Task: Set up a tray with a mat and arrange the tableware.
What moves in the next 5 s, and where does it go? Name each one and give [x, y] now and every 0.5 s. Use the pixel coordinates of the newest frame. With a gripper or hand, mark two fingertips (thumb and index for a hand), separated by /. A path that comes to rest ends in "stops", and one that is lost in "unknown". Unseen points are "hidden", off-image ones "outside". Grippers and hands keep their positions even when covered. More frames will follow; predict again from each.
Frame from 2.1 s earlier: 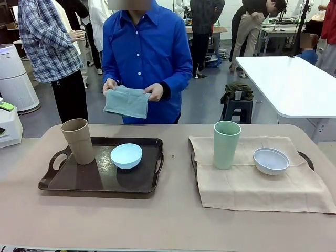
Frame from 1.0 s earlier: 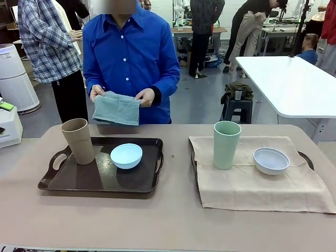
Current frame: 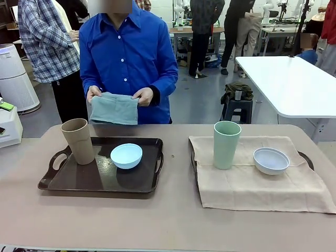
teal cloth mat: [114, 109] [124, 101] [123, 102] [123, 104] [122, 106] [123, 105] [123, 104] [123, 105] [124, 105] [128, 102] [122, 93]
hand on the left: [100, 95]/[94, 100] [106, 99]/[102, 105] [109, 97]/[108, 106] [111, 94]/[109, 102] [113, 90]/[110, 97] [117, 86]/[115, 92] [121, 82]/[120, 87] [115, 81]/[113, 86] [102, 80]/[99, 86] [84, 77]/[88, 84] [76, 63]/[84, 72]
hand on the right: [132, 98]/[135, 102] [132, 80]/[135, 87] [126, 76]/[125, 83] [121, 80]/[118, 88] [118, 84]/[114, 93] [121, 84]/[119, 92] [125, 84]/[124, 91] [133, 83]/[134, 89] [149, 83]/[149, 89] [169, 82]/[166, 89] [169, 83]/[164, 90]
robot's left gripper: [11, 110]/[3, 132] [11, 110]/[3, 132] [11, 110]/[3, 132] [17, 113]/[12, 122] [6, 113]/[19, 111] outside/[7, 115] outside/[6, 116] [19, 112]/[33, 98] [29, 125]/[45, 111] [36, 127]/[52, 115] [37, 126]/[53, 115]
robot's right gripper: outside outside outside outside [321, 120]/[290, 92] [246, 97]/[217, 70] [249, 93]/[221, 66] [209, 103]/[178, 82] [184, 101]/[155, 86] [167, 116]/[142, 107] [164, 116]/[139, 106]

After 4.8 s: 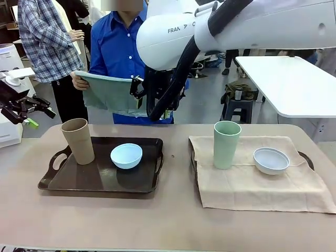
teal cloth mat: [128, 96] [113, 89] [112, 92] [117, 92] [121, 91] [120, 92] [119, 92] [122, 94] [127, 95] [131, 96] [134, 95]
hand on the left: [77, 74]/[86, 82] [75, 48]/[80, 57] [103, 55]/[102, 61] [116, 62]/[114, 67] [119, 67]/[117, 71] [119, 67]/[116, 71] [120, 66]/[116, 70] [121, 68]/[117, 71] [121, 70]/[119, 74] [114, 69]/[114, 74] [103, 67]/[104, 72]
hand on the right: [177, 80]/[172, 87] [158, 88]/[153, 94] [131, 79]/[128, 85] [122, 71]/[123, 77] [123, 67]/[126, 73] [123, 68]/[124, 73] [122, 69]/[122, 73] [125, 70]/[123, 74] [128, 71]/[127, 76] [142, 70]/[141, 76] [163, 68]/[161, 74]
robot's left gripper: [38, 128]/[54, 117] [37, 128]/[54, 117] [39, 137]/[57, 126] [57, 137]/[70, 124] [58, 136]/[70, 124] [60, 138]/[71, 125] [66, 143]/[78, 131] [71, 151]/[83, 139] [80, 153]/[90, 144] [84, 151]/[89, 147] [86, 150]/[88, 148]
robot's right gripper: [164, 117]/[140, 108] [160, 117]/[135, 108] [152, 133]/[127, 126] [153, 147]/[129, 144] [152, 150]/[128, 147] [153, 154]/[130, 151] [151, 155]/[128, 152] [150, 158]/[127, 156] [146, 160]/[130, 159] [141, 160]/[134, 160] [135, 157]/[134, 157]

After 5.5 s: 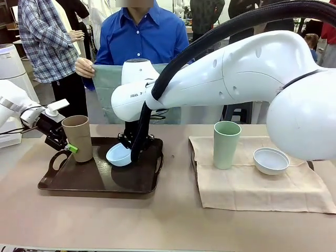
brown cup: [78, 138] [66, 119] [46, 105] [44, 104] [42, 102] [42, 102] [42, 102] [42, 102] [42, 102] [46, 107] [57, 118]
light blue bowl: [121, 154] [118, 138] [112, 125] [112, 126] [112, 126] [112, 126] [112, 126] [112, 126] [112, 126] [115, 129] [121, 137]
teal cloth mat: [138, 94] [135, 92] [123, 89] [112, 118] [102, 147] [99, 161] [98, 176] stops
hand on the left: [92, 64]/[94, 71] [90, 55]/[94, 62] [68, 51]/[72, 59] [49, 98]/[54, 106] [30, 144]/[36, 150] [26, 159]/[28, 165] [47, 159]/[42, 166] [66, 143]/[61, 148] [83, 129]/[78, 130] [94, 122]/[90, 122] [101, 124]/[96, 125]
hand on the right: [184, 66]/[181, 72] [185, 64]/[181, 71] [177, 70]/[174, 77] [167, 109]/[162, 117] [157, 149]/[151, 159] [150, 162]/[148, 171] [148, 157]/[154, 168] [156, 143]/[161, 149] [162, 128]/[164, 131] [167, 119]/[166, 122] [172, 122]/[174, 125]
robot's left gripper: [77, 152]/[88, 142] [66, 135]/[78, 124] [49, 124]/[63, 110] [44, 122]/[59, 107] [45, 122]/[59, 107] [45, 122]/[59, 107] [45, 122]/[59, 107] [45, 122]/[59, 107] [45, 122]/[59, 107] [45, 122]/[59, 107] [54, 134]/[69, 120]
robot's right gripper: [137, 157]/[135, 157] [136, 140]/[135, 140] [133, 129]/[131, 129] [135, 130]/[133, 130] [133, 130]/[130, 129] [133, 130]/[131, 129] [133, 130]/[131, 129] [133, 130]/[131, 130] [133, 130]/[131, 130] [133, 130]/[131, 130] [136, 134]/[134, 134]

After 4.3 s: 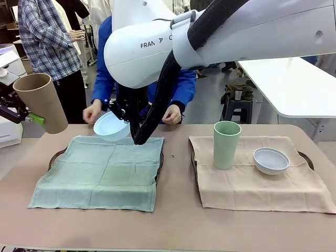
brown cup: [42, 102] [53, 114] [64, 125] [72, 133] [76, 134] [79, 136] [84, 140] [87, 142] stops
light blue bowl: [112, 126] [119, 134] [125, 142] [129, 147] [129, 149] [128, 150] [129, 152] [130, 153] stops
hand on the left: [91, 121]/[88, 120] [98, 123]/[94, 124] [105, 125]/[100, 127] [109, 126]/[104, 129] [110, 125]/[105, 129] [111, 125]/[106, 129] [116, 125]/[111, 129] [122, 125]/[118, 129] [124, 125]/[120, 129] stops
hand on the right: [164, 118]/[163, 121] [170, 121]/[171, 124] [176, 124]/[178, 127] [179, 125]/[183, 129] [180, 125]/[184, 129] [181, 125]/[184, 129] stops
robot's left gripper: [45, 122]/[59, 107] [50, 129]/[65, 115] [64, 144]/[79, 130] [72, 147]/[85, 134] [72, 147]/[86, 134] [77, 150]/[89, 137] [85, 156]/[96, 144] [85, 156]/[97, 143] [83, 157]/[94, 145] [71, 158]/[79, 147] [42, 151]/[47, 142]
robot's right gripper: [133, 130]/[131, 130] [135, 132]/[133, 131] [140, 146]/[138, 145] [144, 150]/[142, 150] [143, 151]/[142, 150] [142, 154]/[141, 153] [143, 157]/[142, 157] [154, 157]/[133, 153] [150, 152]/[132, 149] [154, 147]/[132, 145] [170, 144]/[146, 141]

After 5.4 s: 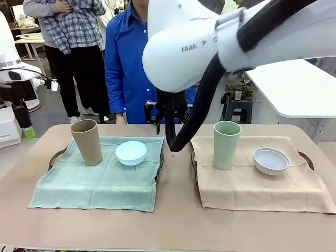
hand on the left: [125, 126]/[121, 130] [125, 126]/[121, 130] [125, 126]/[121, 130] [126, 126]/[121, 130] [126, 126]/[122, 130] [127, 126]/[122, 130] [127, 126]/[123, 130] [130, 125]/[125, 130] [132, 124]/[128, 129] [134, 123]/[131, 128] [132, 124]/[128, 129]
hand on the right: [183, 125]/[186, 130] [183, 125]/[186, 130] [183, 125]/[186, 130] [183, 125]/[186, 130] [183, 125]/[186, 130] [183, 125]/[187, 130] [184, 125]/[188, 130] [186, 125]/[190, 129] [189, 125]/[193, 129] stops
robot's left gripper: [30, 136]/[27, 126] [38, 113]/[27, 101] [42, 99]/[30, 90] [42, 103]/[31, 93] [43, 102]/[31, 93] [51, 113]/[30, 112] [64, 91]/[49, 103] [40, 89]/[35, 110] [39, 93]/[34, 113] [37, 94]/[31, 117] [36, 91]/[34, 118]
robot's right gripper: [186, 134]/[160, 132] [188, 120]/[159, 119] [186, 118]/[157, 116] [186, 118]/[157, 117] [186, 118]/[157, 116] [222, 115]/[190, 111] [252, 120]/[225, 102] [297, 111]/[274, 86] [297, 112]/[272, 87] [332, 111]/[320, 77] outside

